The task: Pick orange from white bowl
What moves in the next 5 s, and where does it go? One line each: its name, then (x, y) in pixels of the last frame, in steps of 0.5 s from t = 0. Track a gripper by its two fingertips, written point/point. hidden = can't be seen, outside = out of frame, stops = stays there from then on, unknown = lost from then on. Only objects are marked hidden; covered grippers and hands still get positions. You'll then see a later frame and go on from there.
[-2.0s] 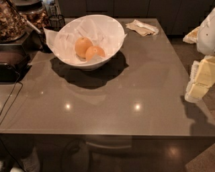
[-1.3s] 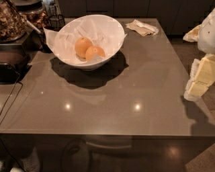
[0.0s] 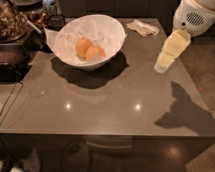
robot gripper with yellow fingers: (159, 71)/(174, 30) (137, 68)/(156, 28) (129, 66)/(149, 27) (122, 60)/(145, 27) (104, 49)/(132, 28) (94, 46)/(125, 27) (83, 45)/(116, 25) (81, 44)/(115, 25) (79, 45)/(113, 28) (78, 45)/(110, 31) (79, 48)/(107, 34)

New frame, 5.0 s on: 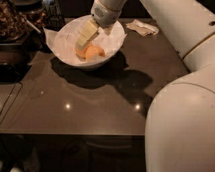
orange: (95, 55) (95, 55) (95, 55) (95, 55) (95, 55) (95, 55) (95, 55) (95, 55) (97, 51) (99, 46) (99, 43)
robot gripper with yellow fingers: (79, 48)/(107, 34) (79, 50)/(105, 37) (80, 54)/(104, 41) (81, 56)/(104, 44) (82, 59)/(105, 47) (84, 61)/(105, 50) (86, 62)/(104, 52) (88, 61)/(102, 52) (90, 57)/(105, 48) (92, 52)/(107, 43) (91, 50)/(107, 40)

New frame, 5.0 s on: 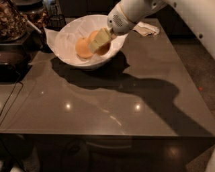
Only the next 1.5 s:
orange: (99, 43) (97, 43) (103, 45) (108, 47)
robot gripper with yellow fingers: (91, 50)/(107, 40) (90, 51)/(106, 39) (94, 53)/(110, 40) (98, 54)/(114, 41)

